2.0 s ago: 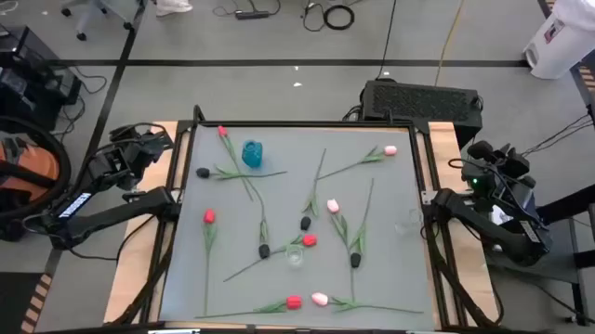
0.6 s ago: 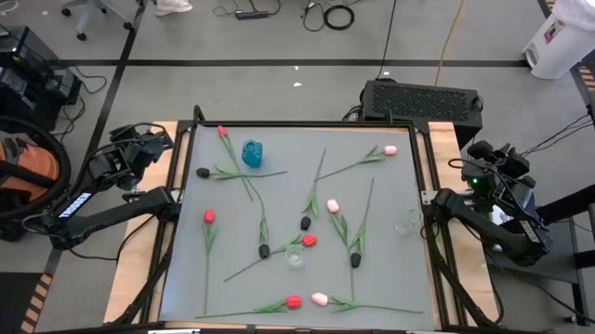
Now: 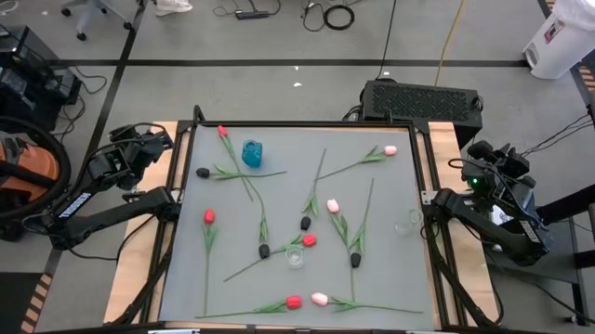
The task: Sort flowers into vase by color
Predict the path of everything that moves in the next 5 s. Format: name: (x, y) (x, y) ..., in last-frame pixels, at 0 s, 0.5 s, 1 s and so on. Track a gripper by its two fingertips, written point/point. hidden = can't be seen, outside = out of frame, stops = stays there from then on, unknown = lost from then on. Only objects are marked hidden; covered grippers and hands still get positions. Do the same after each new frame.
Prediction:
robot's right gripper: (510, 144)/(514, 147) (510, 144)/(514, 147) (510, 144)/(514, 147) (510, 144)/(514, 147) (510, 144)/(514, 147) (510, 144)/(514, 147) (510, 144)/(514, 146) (510, 144)/(514, 146) (496, 132)/(501, 134) (443, 119)/(444, 118) (424, 119)/(425, 119)

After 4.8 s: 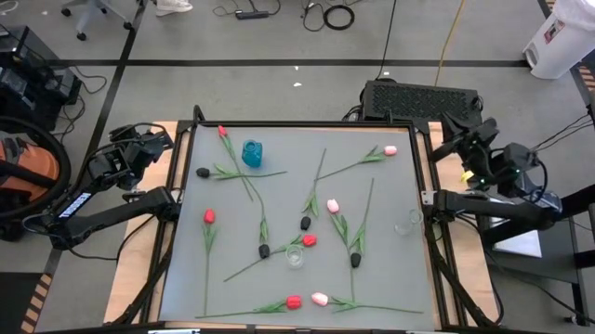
robot's right gripper: (438, 113)/(439, 113) (402, 136)/(402, 135) (390, 155)/(390, 154) (380, 162)/(380, 161) (375, 176)/(375, 175) (376, 180)/(376, 179) (376, 181)/(376, 180) (363, 192)/(362, 189) (352, 211)/(346, 204) (358, 225)/(350, 219) (361, 236)/(353, 230)

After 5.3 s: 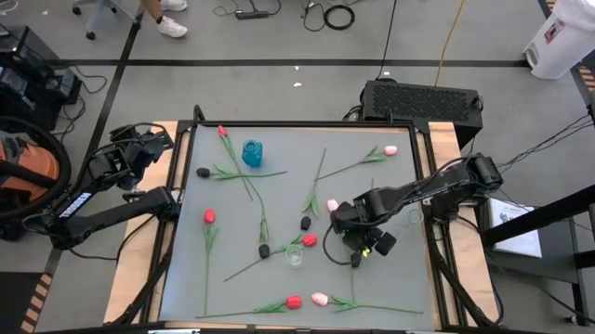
black tulip: (362, 230) (362, 230) (362, 230) (362, 230) (362, 230) (362, 230) (362, 230) (362, 229) (364, 228) (363, 226) (368, 215)
robot's right gripper: (363, 243)/(355, 236) (368, 250)/(360, 244) (368, 244)/(360, 239) (364, 239)/(356, 234) (365, 240)/(357, 236) (361, 239)/(354, 234) (363, 239)/(356, 234) (361, 238)/(358, 235) (360, 238)/(360, 238) (358, 237)/(358, 237) (353, 226)/(353, 226)

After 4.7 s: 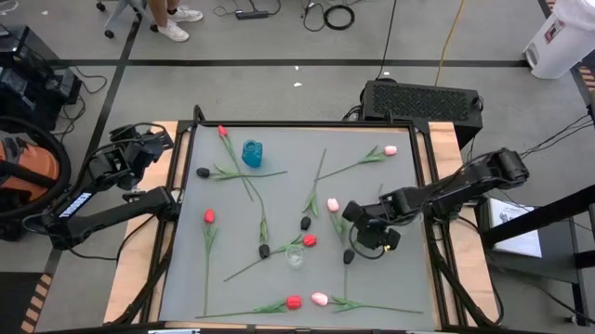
black tulip: (363, 225) (371, 209) (379, 193) (397, 181) (416, 170) (426, 171) (433, 176) (437, 179) (434, 181) (430, 183) (425, 185)
robot's right gripper: (357, 236)/(357, 236) (349, 219)/(349, 219) (352, 195)/(352, 195) (383, 166)/(383, 166) (414, 164)/(414, 164) (434, 173)/(434, 173) (440, 179)/(440, 179) (435, 180)/(435, 180) (432, 182)/(432, 182) (425, 185)/(425, 185) (425, 187)/(424, 184)

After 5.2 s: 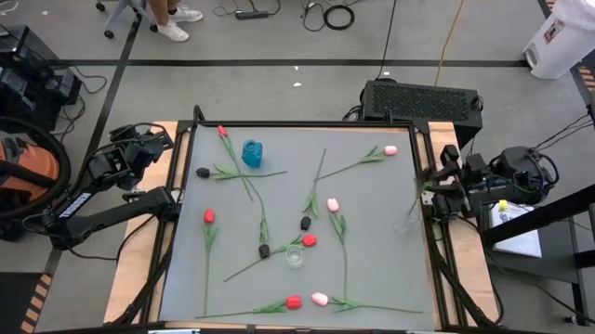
black tulip: (423, 186) (414, 193) (405, 201) stops
robot's right gripper: (425, 189)/(422, 182) (426, 195)/(420, 179) (427, 179)/(423, 163) (410, 157)/(413, 141) (389, 145)/(396, 132) (368, 132)/(375, 118) (358, 122)/(363, 106) (342, 129)/(344, 113) (322, 143)/(320, 128) (318, 161)/(313, 148) (315, 178)/(308, 166)

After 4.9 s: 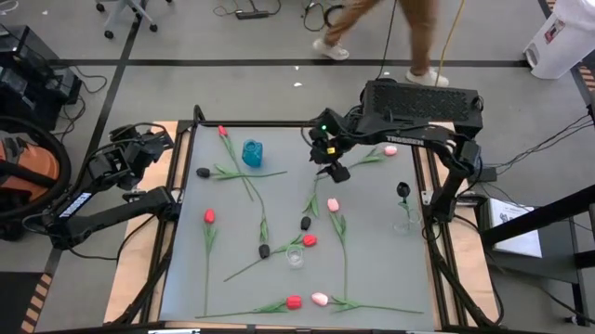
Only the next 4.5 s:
robot's right gripper: (315, 174)/(309, 162) (315, 190)/(307, 179) (315, 196)/(307, 185) (315, 198)/(307, 188) (316, 199)/(308, 189) (317, 199)/(310, 189) (314, 196)/(311, 191) (314, 193)/(314, 193) (313, 190)/(313, 190) (311, 186)/(311, 186)

